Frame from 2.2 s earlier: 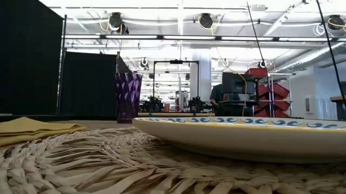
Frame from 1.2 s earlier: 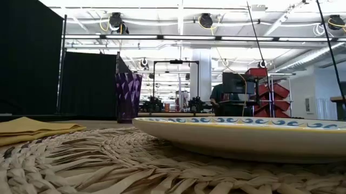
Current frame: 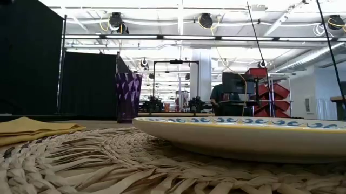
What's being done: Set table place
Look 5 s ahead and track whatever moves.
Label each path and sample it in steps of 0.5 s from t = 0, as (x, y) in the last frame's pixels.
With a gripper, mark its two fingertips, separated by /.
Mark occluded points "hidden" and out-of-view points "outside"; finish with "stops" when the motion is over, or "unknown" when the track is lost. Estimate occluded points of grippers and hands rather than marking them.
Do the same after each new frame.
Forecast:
left gripper: outside outside outside outside outside (44, 43)/(51, 45) (31, 50)/(38, 51) (33, 49)/(40, 50) (34, 48)/(41, 50) stops
right gripper: outside outside outside outside outside outside (121, 22)/(124, 24) (63, 44)/(71, 56) (28, 76)/(41, 91) (33, 105)/(49, 113) (39, 128)/(58, 130)

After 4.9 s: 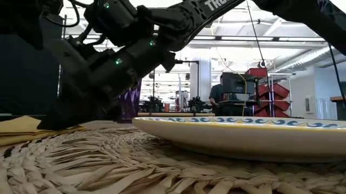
yellow cloth napkin: (22, 131) (29, 131) (31, 131) (31, 131) (31, 131) (31, 131) (31, 131) (31, 131) (31, 131) (31, 129) (32, 125)
right gripper: (37, 128)/(55, 130) (53, 126)/(71, 129) (71, 61)/(85, 76) outside outside outside outside outside outside outside outside

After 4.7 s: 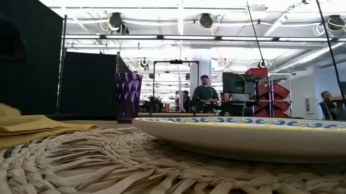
yellow cloth napkin: (30, 128) (34, 123) (37, 119) (37, 128) (37, 128) (37, 128) (37, 128) (37, 128) (37, 128) (35, 127) (30, 123)
left gripper: outside outside (55, 88)/(61, 87) (68, 89)/(84, 94) (23, 70)/(43, 78) outside outside outside outside outside outside

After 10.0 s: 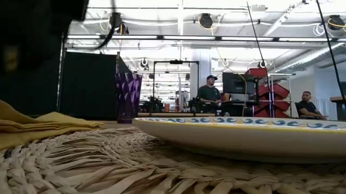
left gripper: outside outside outside outside outside (41, 30)/(49, 31) (93, 43)/(114, 38) (148, 61)/(180, 56) (162, 80)/(189, 88) (163, 92)/(188, 103) (162, 100)/(188, 114)
right gripper: outside outside outside outside outside outside outside (246, 65)/(250, 77) (248, 76)/(254, 86) (236, 62)/(242, 73) (229, 50)/(235, 59)

